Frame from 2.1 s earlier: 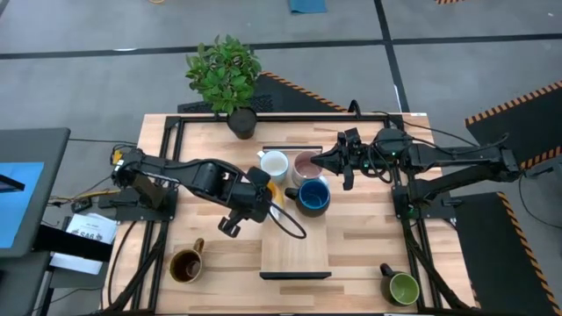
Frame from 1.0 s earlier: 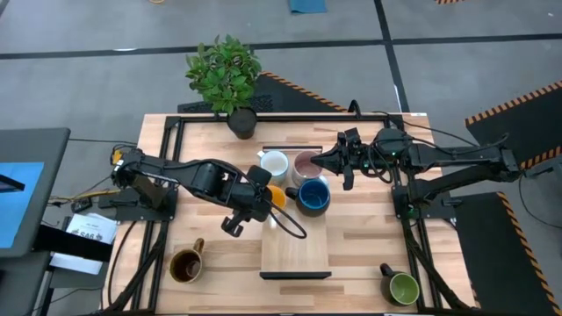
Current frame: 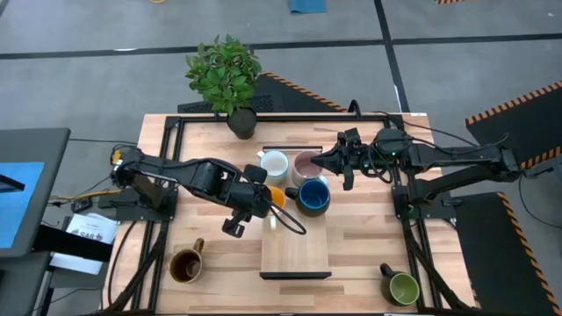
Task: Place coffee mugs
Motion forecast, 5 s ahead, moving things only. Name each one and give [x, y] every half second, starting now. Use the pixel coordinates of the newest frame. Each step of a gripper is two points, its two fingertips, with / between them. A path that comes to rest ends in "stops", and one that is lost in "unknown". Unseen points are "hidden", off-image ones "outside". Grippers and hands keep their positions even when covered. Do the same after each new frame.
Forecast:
robot's left gripper: [260, 202]/[257, 210] [248, 196]/[248, 199] [256, 217]/[256, 217] [265, 228]/[265, 228] [269, 219]/[269, 219] [262, 217]/[262, 217] [234, 166]/[234, 166] [230, 160]/[230, 160] stops
robot's right gripper: [311, 161]/[311, 160] [311, 162]/[311, 161] [315, 161]/[315, 161] [322, 162]/[322, 162] [322, 162]/[322, 162] [322, 162]/[322, 162] [323, 161]/[322, 160] [323, 160]/[323, 158] [348, 203]/[348, 202] [399, 265]/[402, 261] [406, 284]/[406, 268]

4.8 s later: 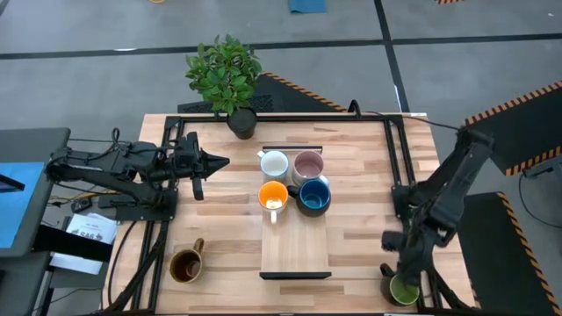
dark mug with green interior: [400, 287] [394, 287] [389, 286] [356, 259] [327, 243] [318, 244] [315, 243] [312, 242] stops
robot's right gripper: [404, 278]/[406, 265] [405, 280]/[406, 265] [407, 278]/[407, 277] [352, 238]/[353, 237] [337, 236]/[338, 235] [331, 237]/[332, 236] [327, 234]/[329, 232] [322, 234]/[325, 232] [323, 234]/[325, 232] [322, 235]/[327, 231] [319, 235]/[330, 228]

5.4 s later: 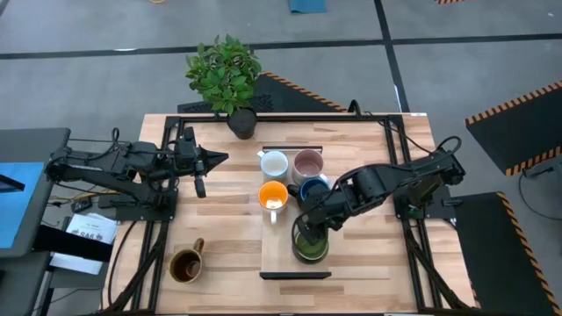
brown mug: [187, 264] [187, 264] [187, 264] [187, 264] [187, 264] [187, 264] [186, 263] [188, 256] [212, 246] [250, 244] [265, 242]
robot's left gripper: [229, 155]/[229, 155] [229, 155]/[229, 155] [227, 192]/[227, 194] [227, 210]/[225, 219] [179, 241]/[178, 251] [183, 244]/[184, 253] [182, 247]/[184, 255] [187, 252]/[187, 253] [217, 226]/[216, 227] [259, 228]/[259, 230] [269, 227]/[268, 229]
robot's right gripper: [311, 236]/[321, 229] [321, 216]/[330, 208] [344, 187]/[352, 177] [365, 180]/[365, 180] [361, 186]/[361, 185] stops

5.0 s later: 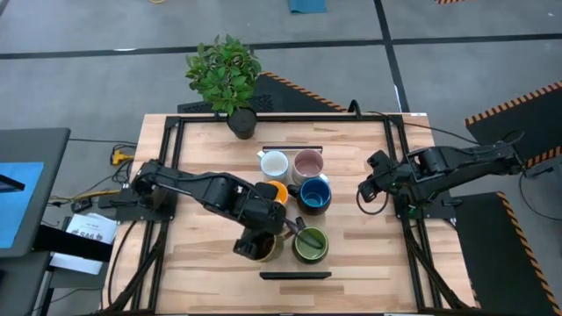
robot's left gripper: [269, 227]/[268, 229] [271, 227]/[270, 230] [275, 222]/[272, 228] [272, 211]/[267, 225] [238, 205]/[238, 206] [246, 245]/[246, 245] [256, 243]/[256, 243] [243, 197]/[243, 197] [239, 175]/[239, 175] [225, 186]/[225, 186] [220, 191]/[220, 191]
robot's right gripper: [361, 185]/[362, 185] [361, 185]/[362, 185] [361, 185]/[362, 185] [361, 184]/[362, 184] [361, 183]/[361, 183] [358, 183]/[359, 183] [359, 183]/[359, 183] [355, 183]/[355, 182] [352, 188]/[352, 187] [352, 189]/[352, 188] [353, 194]/[353, 193]

